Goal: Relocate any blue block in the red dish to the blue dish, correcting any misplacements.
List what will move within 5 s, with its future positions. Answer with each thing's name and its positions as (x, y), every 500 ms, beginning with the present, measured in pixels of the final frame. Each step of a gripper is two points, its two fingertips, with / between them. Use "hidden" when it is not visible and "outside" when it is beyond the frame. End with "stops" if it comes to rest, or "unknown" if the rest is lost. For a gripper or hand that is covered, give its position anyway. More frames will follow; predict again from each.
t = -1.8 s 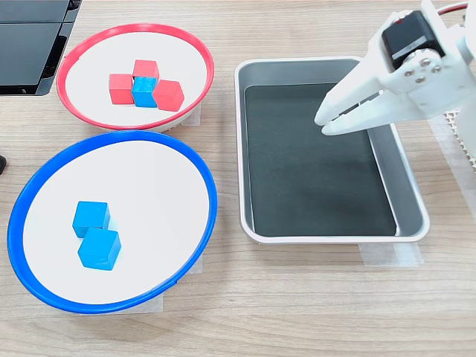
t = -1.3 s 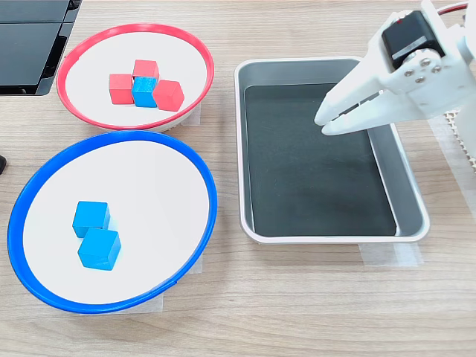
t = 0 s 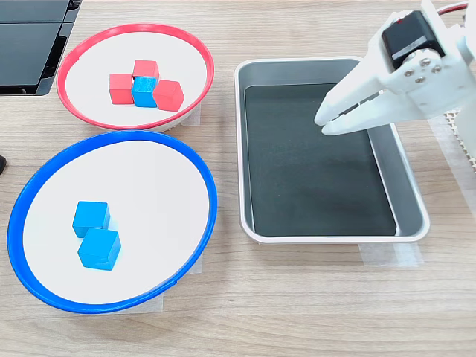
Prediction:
gripper: (327, 136)/(327, 136) (327, 136)/(327, 136) (327, 136)/(327, 136) (326, 136)/(325, 136) (271, 89)/(271, 89) (184, 72)/(184, 72) (161, 56)/(160, 56) (166, 66)/(155, 75) (166, 79)/(152, 91) (172, 85)/(159, 98) (169, 101)/(156, 114)

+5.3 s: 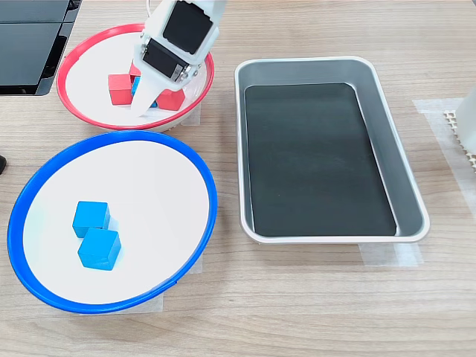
blue block: (145, 91) (148, 92) (142, 92) (132, 83) (141, 167) (140, 208) (123, 218) stops
red block: (170, 95) (170, 95) (165, 101) (156, 97) hidden (156, 97) hidden hidden (156, 97) stops
gripper: (159, 100)/(145, 113) (163, 100)/(163, 101) (138, 95)/(137, 95) (137, 90)/(136, 90) (152, 174)/(151, 174) (156, 211)/(151, 213) (145, 208)/(115, 218) (128, 153)/(117, 154) (163, 49)/(163, 49) (273, 80)/(273, 80) (319, 124)/(319, 124)

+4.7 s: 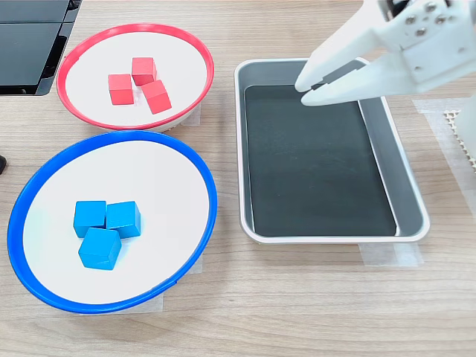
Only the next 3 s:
gripper: (301, 100)/(301, 100) (321, 129)/(321, 129) stops

